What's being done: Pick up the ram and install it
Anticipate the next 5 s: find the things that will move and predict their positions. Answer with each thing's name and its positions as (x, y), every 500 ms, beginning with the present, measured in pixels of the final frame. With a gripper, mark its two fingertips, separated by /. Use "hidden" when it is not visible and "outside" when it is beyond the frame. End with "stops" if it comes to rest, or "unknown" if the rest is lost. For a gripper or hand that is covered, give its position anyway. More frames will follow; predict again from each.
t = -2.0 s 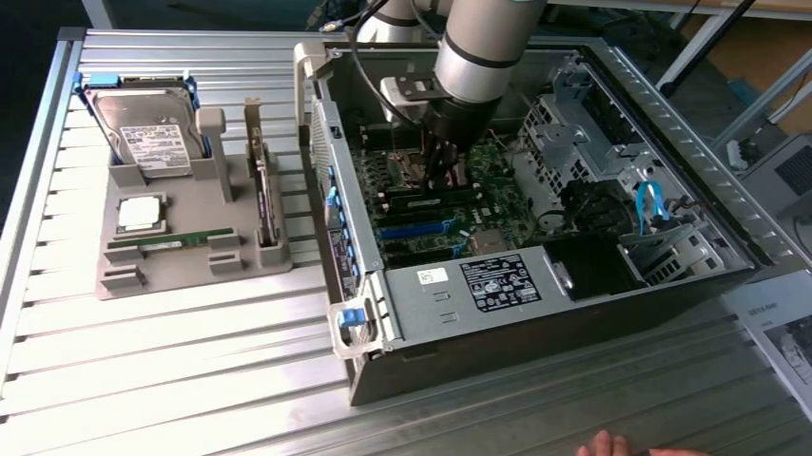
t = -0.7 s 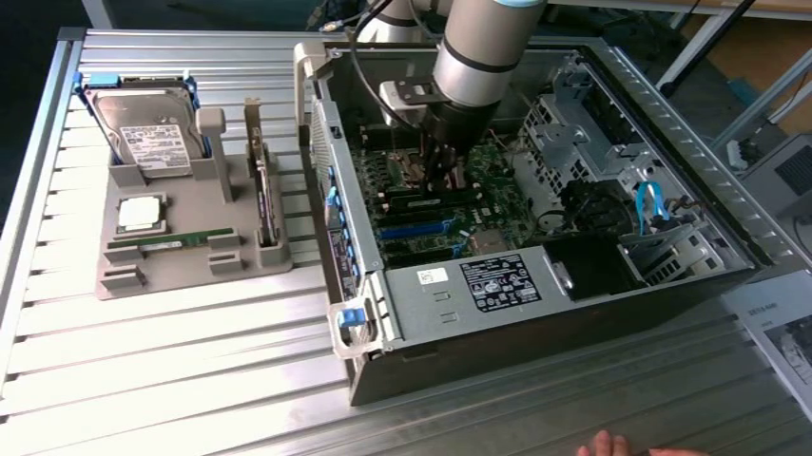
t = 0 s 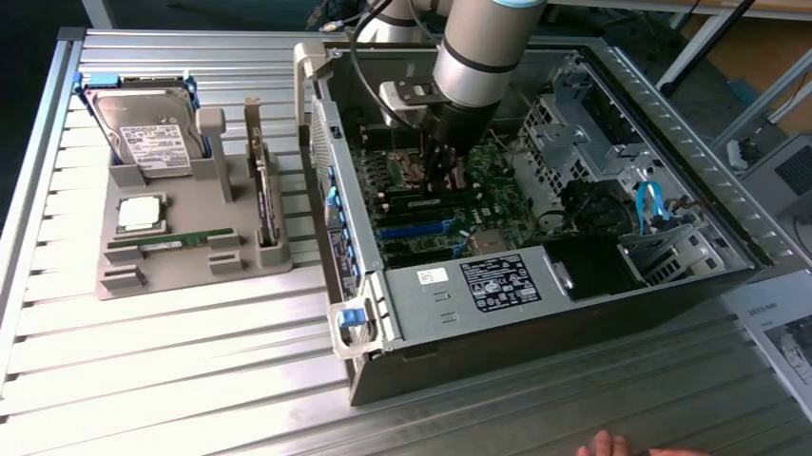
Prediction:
gripper: (409, 207)/(409, 207) (409, 208)/(409, 208) (409, 208)/(409, 208) (408, 209)/(408, 209) (408, 210)/(408, 210) (408, 209)/(408, 210) (410, 203)/(410, 203) (412, 195)/(412, 195) (416, 182)/(416, 182) (419, 171)/(419, 171) (421, 161)/(421, 161)

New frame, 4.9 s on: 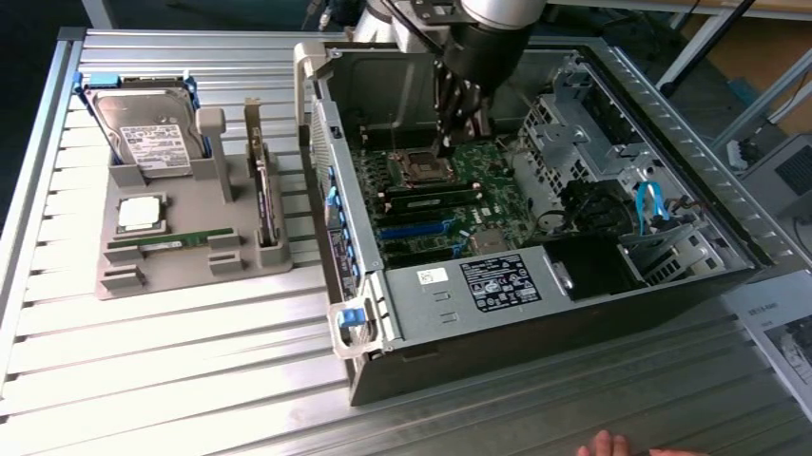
gripper: (421, 163)/(421, 163) (423, 154)/(423, 155) (426, 146)/(426, 146) (427, 140)/(427, 140) (434, 140)/(434, 140) (442, 139)/(442, 139) stops

